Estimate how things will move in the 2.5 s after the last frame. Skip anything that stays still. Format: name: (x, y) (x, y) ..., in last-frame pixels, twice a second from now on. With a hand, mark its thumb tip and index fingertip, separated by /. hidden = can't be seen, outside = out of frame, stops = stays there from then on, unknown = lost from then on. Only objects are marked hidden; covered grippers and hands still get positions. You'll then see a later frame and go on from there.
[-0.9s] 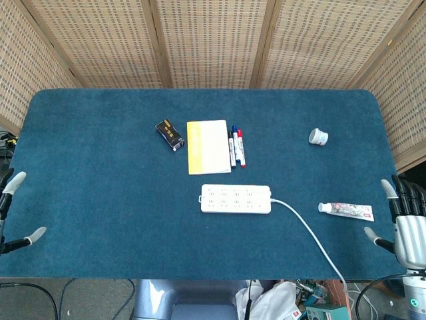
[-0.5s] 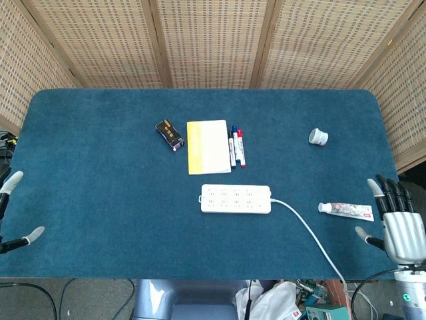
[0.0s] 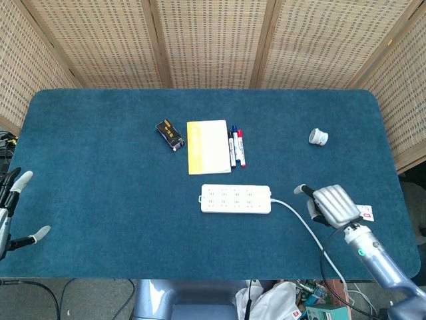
left robot hand: (49, 227)/(31, 173) (51, 228)/(36, 173) (52, 228)/(36, 173) (54, 229)/(39, 174) stops
right robot hand: (310, 201)/(296, 191) (276, 203)/(266, 196) (266, 203)/(257, 197) (267, 203)/(259, 198) (267, 203)/(259, 198) (266, 201)/(258, 195)

